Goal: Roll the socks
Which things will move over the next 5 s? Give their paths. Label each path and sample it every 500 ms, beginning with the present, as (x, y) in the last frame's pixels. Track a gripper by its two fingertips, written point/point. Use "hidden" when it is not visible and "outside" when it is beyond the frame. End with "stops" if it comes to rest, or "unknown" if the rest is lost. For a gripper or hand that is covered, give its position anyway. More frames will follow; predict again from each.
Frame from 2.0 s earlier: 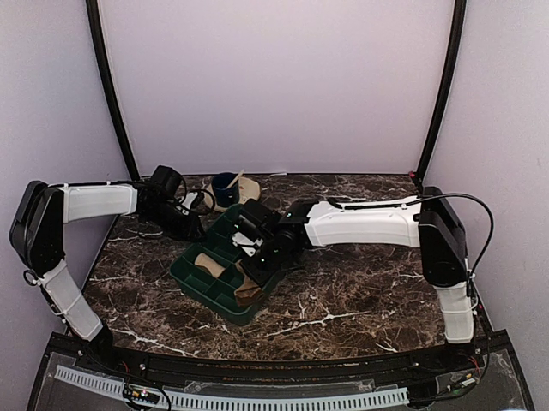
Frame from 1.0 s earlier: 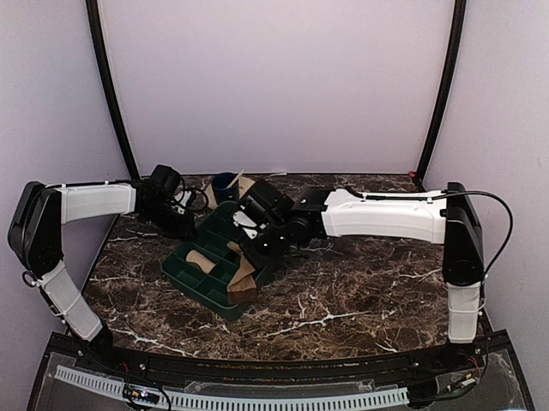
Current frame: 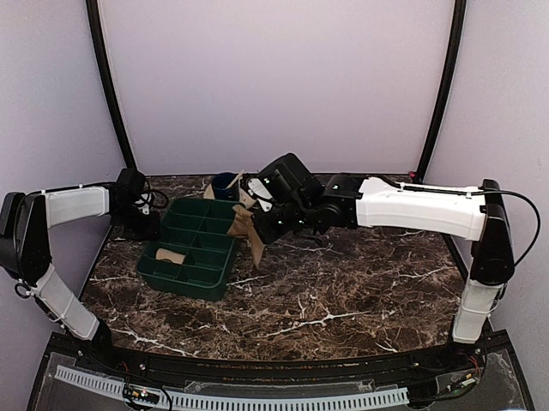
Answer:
brown ribbed socks: (249, 232) (247, 237) (246, 248) (269, 265) (287, 266) (291, 270) (291, 270) (293, 271) stops
green divided tray: (191, 248) (180, 245) (172, 243) stops
rolled beige sock: (170, 256) (158, 254) (151, 253) stops
robot's left gripper: (154, 237)/(158, 237) (136, 237)/(141, 236) (120, 225)/(137, 221) (174, 209)/(191, 209) (233, 245)/(249, 250) (245, 247)/(259, 252) (257, 270)/(269, 274) (257, 274)/(270, 279) (261, 270)/(273, 275) (270, 274)/(277, 277) (274, 279)/(274, 279)
robot's right gripper: (257, 222)/(257, 222) (258, 226)/(258, 226) (251, 238)/(251, 238) (286, 254)/(286, 254) (302, 253)/(310, 255) (308, 252)/(321, 251) (297, 242)/(310, 241) (298, 242)/(311, 241) stops

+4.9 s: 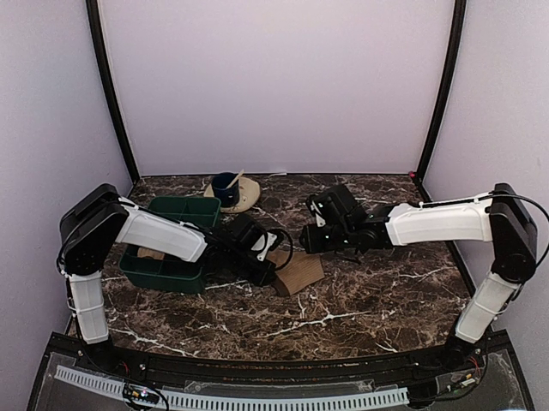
brown ribbed socks: (296, 272) (293, 273) (291, 266) (290, 260) stops
robot's left gripper: (274, 279)/(274, 279) (271, 277)/(272, 277) (276, 259)/(276, 259) (271, 244)/(271, 244) (264, 248)/(265, 248) (257, 242)/(267, 250) (258, 240)/(269, 247) (271, 247)/(281, 254) (270, 251)/(280, 258) stops
robot's right gripper: (301, 240)/(313, 238) (306, 239)/(319, 238) (309, 244)/(322, 243) (309, 246)/(321, 245) (305, 243)/(314, 242) (299, 249)/(299, 249) (296, 250)/(296, 250) (300, 256)/(300, 256) (307, 256)/(307, 256) (315, 255)/(315, 255) (304, 247)/(304, 247)

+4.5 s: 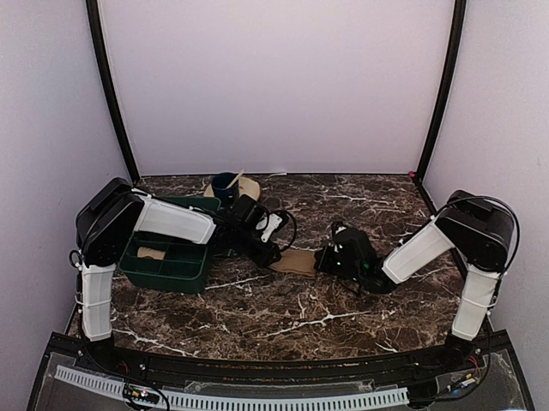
brown ribbed socks: (289, 262) (289, 262) (289, 261) (290, 261) (291, 261) (292, 261) (292, 262) (292, 264) (292, 266) (290, 270) (288, 275)
robot's left gripper: (269, 251)/(278, 258) (271, 252)/(279, 258) (272, 253)/(279, 258) (272, 252)/(279, 258) (272, 252)/(278, 257) (272, 252)/(281, 259) (264, 251)/(276, 258) (262, 266)/(274, 273) (258, 273)/(268, 278) (263, 267)/(273, 273) (260, 263)/(271, 269)
robot's right gripper: (316, 254)/(316, 254) (299, 249)/(299, 249) (287, 257)/(287, 257) (305, 259)/(305, 259) (319, 260)/(319, 260) (317, 239)/(317, 239) (309, 234)/(311, 234) (308, 244)/(310, 244) (311, 251)/(313, 251) (308, 267)/(310, 267) (299, 279)/(301, 279)

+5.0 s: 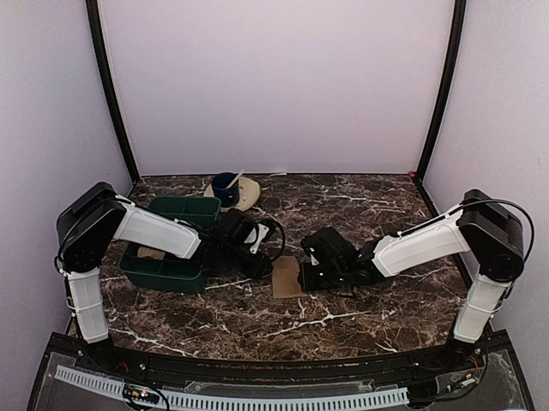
brown ribbed socks: (287, 276) (287, 275) (287, 274) (287, 274) (287, 274) (287, 274) (287, 275) (286, 277) (283, 282) (280, 288) (279, 290)
robot's left gripper: (260, 263)/(271, 269) (258, 261)/(269, 267) (248, 252)/(262, 259) (245, 259)/(258, 265) (241, 260)/(254, 266) (239, 261)/(253, 267) (239, 259)/(253, 266) (239, 259)/(253, 266) (237, 263)/(251, 269) (244, 279)/(256, 288) (256, 292)/(266, 307)
robot's right gripper: (299, 280)/(301, 279) (304, 281)/(306, 281) (299, 280)/(313, 272) (297, 285)/(307, 268) (296, 305)/(301, 287) (298, 307)/(301, 289) (299, 301)/(302, 284) (297, 297)/(298, 291) (295, 302)/(296, 298) (289, 304)/(290, 300) (289, 302)/(290, 299)

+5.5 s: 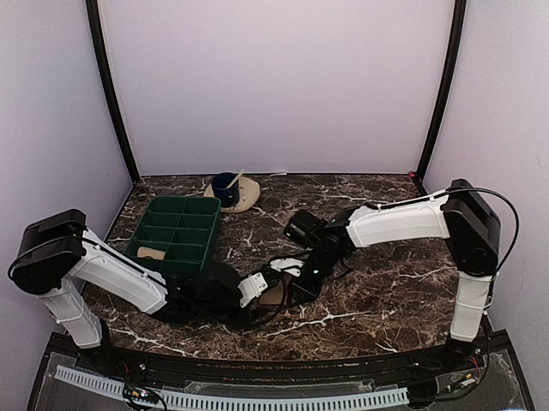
brown ribbed socks: (277, 291) (277, 291) (277, 291) (277, 291) (279, 290) (279, 291) (282, 298) (281, 302) (279, 306) stops
robot's left gripper: (259, 291)/(269, 310) (265, 288)/(274, 307) (270, 292)/(276, 306) (272, 300)/(274, 304) (271, 306)/(272, 307) (275, 310)/(275, 311) (273, 309)/(273, 310) (271, 315)/(271, 316) (267, 320)/(267, 320) stops
robot's right gripper: (290, 305)/(291, 302) (290, 306)/(292, 303) (291, 305)/(292, 303) (292, 306)/(293, 303) (291, 307)/(294, 301) (293, 306)/(297, 298) (299, 305)/(305, 295) (304, 299)/(312, 288) (301, 312)/(308, 298) (290, 326)/(294, 311) (276, 335)/(278, 321)

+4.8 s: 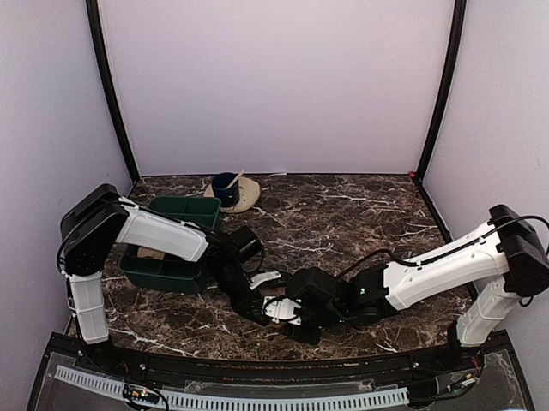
robot's left gripper: (266, 323)/(266, 324) (265, 324)/(266, 324) (265, 324)/(265, 325) (265, 325)/(266, 325) (265, 324)/(266, 325) (264, 322)/(266, 325) (260, 310)/(264, 315) (253, 297)/(258, 303) (243, 281)/(251, 288) (234, 274)/(242, 281) (246, 291)/(253, 301)
robot's right gripper: (279, 331)/(282, 317) (276, 338)/(278, 325) (277, 338)/(278, 326) (279, 332)/(281, 319) (282, 332)/(283, 320) (280, 327)/(281, 321) (279, 324)/(279, 322) (279, 324)/(279, 323) (278, 328)/(278, 328) (280, 331)/(280, 330) (283, 332)/(283, 332)

